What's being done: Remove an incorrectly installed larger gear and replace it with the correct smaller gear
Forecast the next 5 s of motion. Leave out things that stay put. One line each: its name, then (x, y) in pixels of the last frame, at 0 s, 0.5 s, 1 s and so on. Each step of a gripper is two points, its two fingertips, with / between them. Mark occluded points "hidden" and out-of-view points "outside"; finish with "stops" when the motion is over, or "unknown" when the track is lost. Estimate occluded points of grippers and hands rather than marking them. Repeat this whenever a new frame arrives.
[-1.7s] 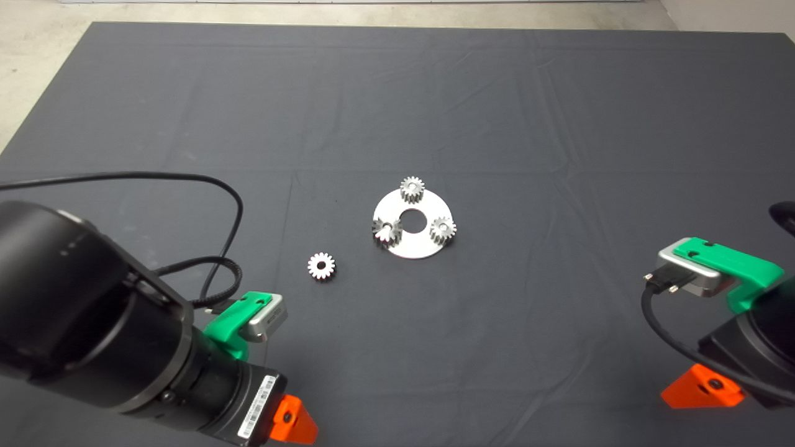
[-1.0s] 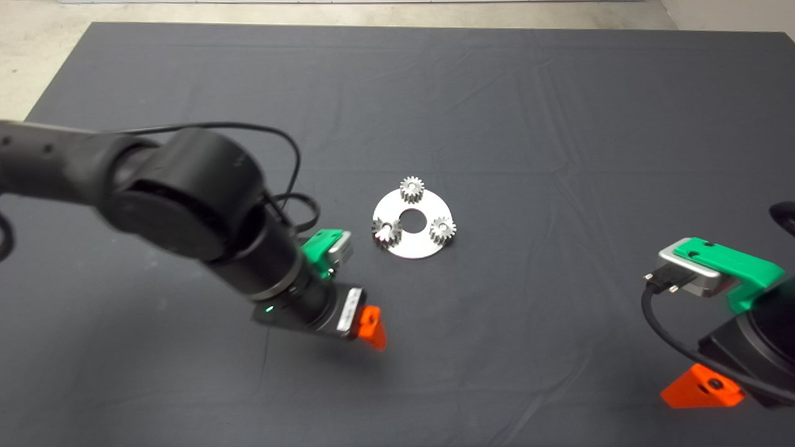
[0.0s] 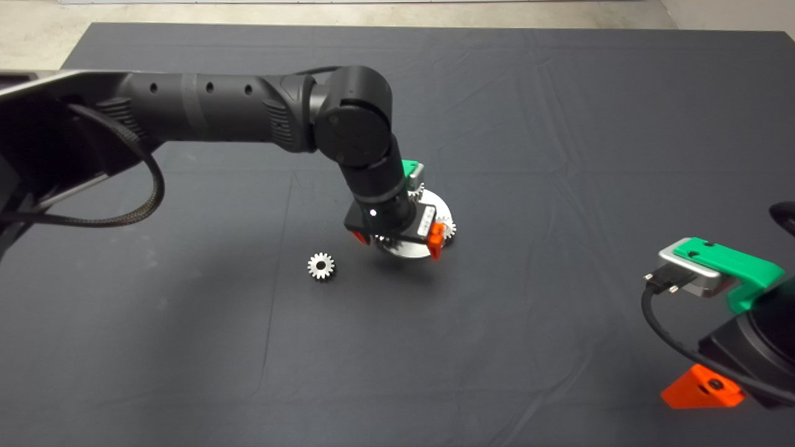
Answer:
robot's left gripper: (378, 250)/(437, 259) (366, 226)/(421, 237) (371, 214)/(423, 226) (365, 208)/(417, 220) (360, 208)/(411, 220) (358, 208)/(408, 219) (359, 220)/(410, 231) (360, 226)/(410, 237) (361, 226)/(406, 235) (365, 229)/(405, 237) (368, 230)/(403, 238)

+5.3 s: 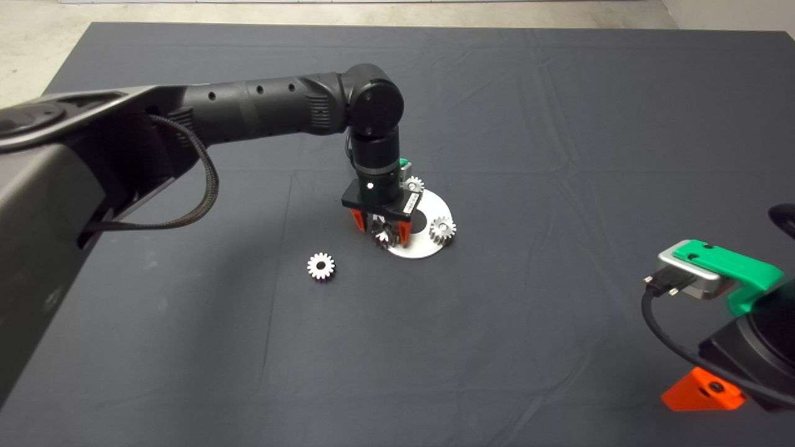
large silver gear: (386, 232) (386, 232) (386, 232) (386, 232) (390, 237) (390, 237) (390, 237) (388, 221) (374, 211) (356, 205) (337, 199)
robot's left gripper: (371, 232)/(403, 239) (376, 233)/(406, 239) (379, 233)/(406, 239) (379, 233)/(403, 238) (383, 236)/(405, 241) (385, 238)/(407, 243) (385, 237)/(407, 242) (381, 221)/(403, 226) (376, 211)/(398, 216) (341, 206)/(363, 209) (335, 201)/(357, 205)

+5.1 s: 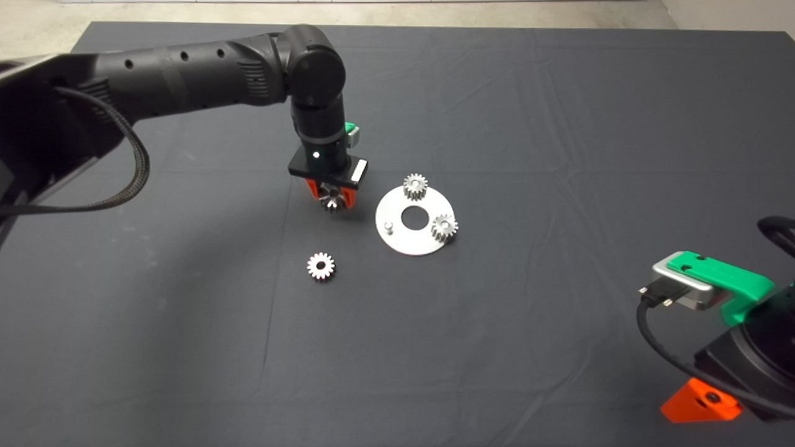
robot's left gripper: (328, 199)/(349, 203) (321, 211)/(342, 215) (318, 211)/(341, 215) (310, 211)/(337, 216) (256, 220)/(293, 225) (262, 256)/(308, 257) (284, 257)/(333, 258) (291, 271)/(339, 270) (299, 271)/(347, 271) (299, 285)/(345, 287) (310, 275)/(355, 282)

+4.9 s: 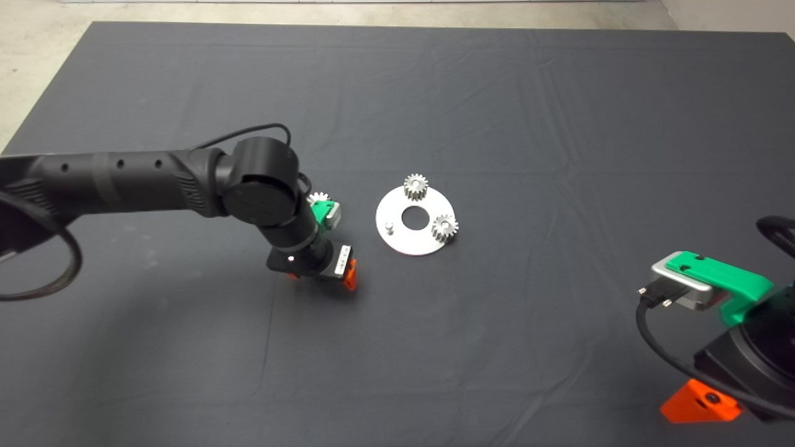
robot's left gripper: (305, 279)/(350, 284) (303, 269)/(349, 277) (300, 264)/(345, 271) (302, 264)/(343, 271) (306, 265)/(343, 271) (308, 265)/(340, 270) (308, 265)/(340, 270) (312, 266)/(338, 270) (314, 266)/(336, 269) stops

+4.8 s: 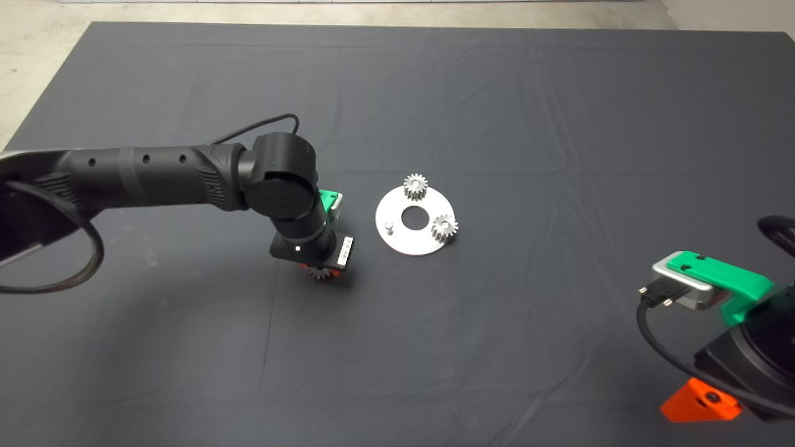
small silver gear: (322, 267) (349, 250) (377, 233) (383, 216) (381, 210) (384, 215) stops
robot's left gripper: (316, 267)/(334, 270) (332, 233)/(352, 236) (366, 227)/(385, 230) (376, 213)/(395, 216) (375, 210)/(393, 212) (378, 213)/(396, 216) stops

